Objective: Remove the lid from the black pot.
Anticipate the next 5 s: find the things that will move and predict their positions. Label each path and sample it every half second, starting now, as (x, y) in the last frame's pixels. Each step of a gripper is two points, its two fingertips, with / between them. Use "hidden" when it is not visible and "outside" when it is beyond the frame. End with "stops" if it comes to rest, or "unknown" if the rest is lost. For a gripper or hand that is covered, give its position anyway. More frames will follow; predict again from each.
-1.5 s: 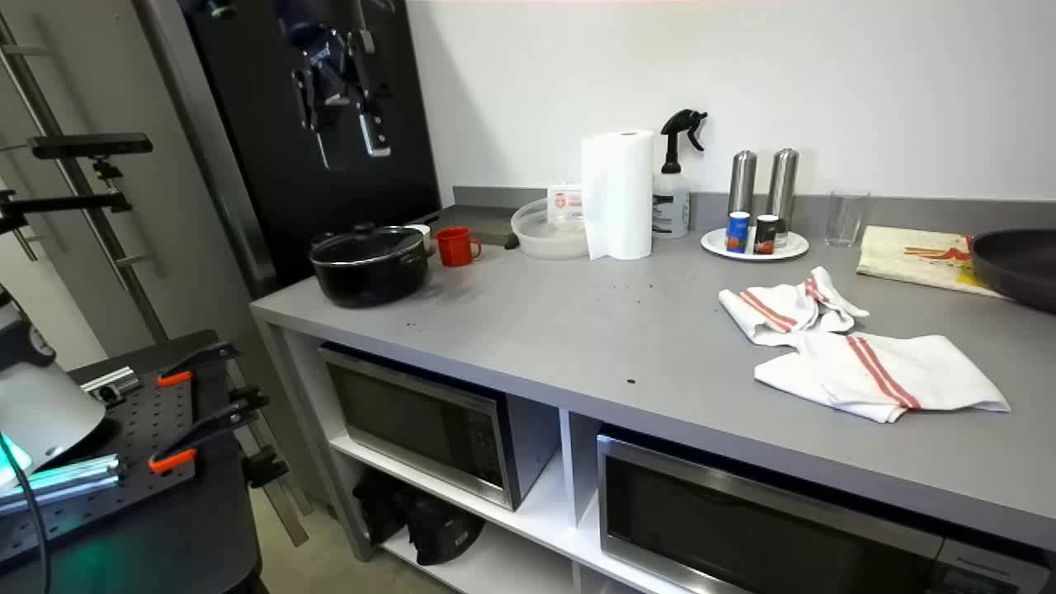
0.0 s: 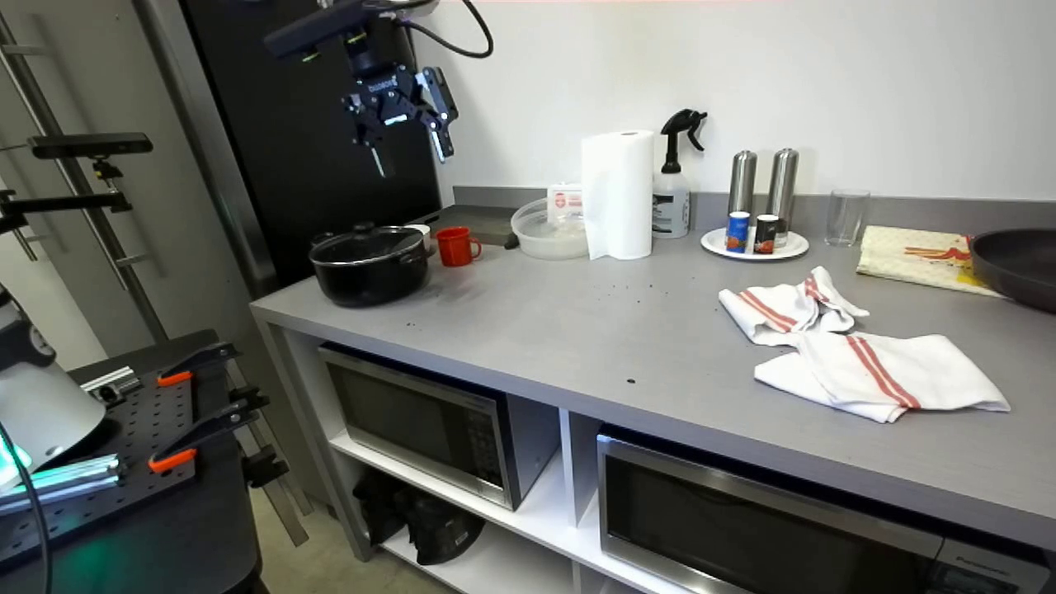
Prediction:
gripper: (448, 165)/(395, 178) (462, 167)/(408, 177) (458, 187)/(410, 194) (443, 201)/(398, 206) (428, 203)/(385, 208) (408, 214)/(368, 218) (392, 217)/(354, 221) (380, 220)/(343, 225) (377, 227)/(342, 231) (375, 226)/(356, 229) (375, 226)/(356, 229)

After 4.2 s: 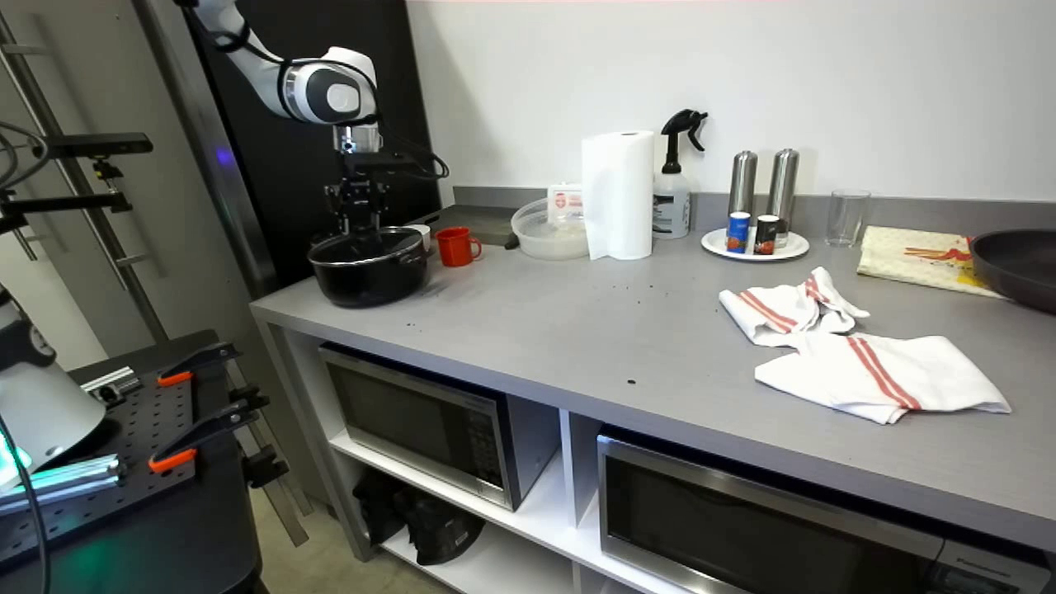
glass pot lid with black knob: (365, 246) (366, 241) (367, 235) (374, 228) (404, 214) (447, 198) (493, 203) (513, 228) (518, 262) (523, 284) (528, 294)
gripper: (376, 227)/(349, 231) (375, 226)/(356, 229) (375, 224)/(356, 227) (376, 209)/(358, 213) (402, 196)/(383, 201) (454, 178)/(433, 183) (504, 179)/(480, 182) (533, 215)/(509, 215) (533, 250)/(510, 249) (530, 270)/(508, 269) (537, 278)/(515, 279)

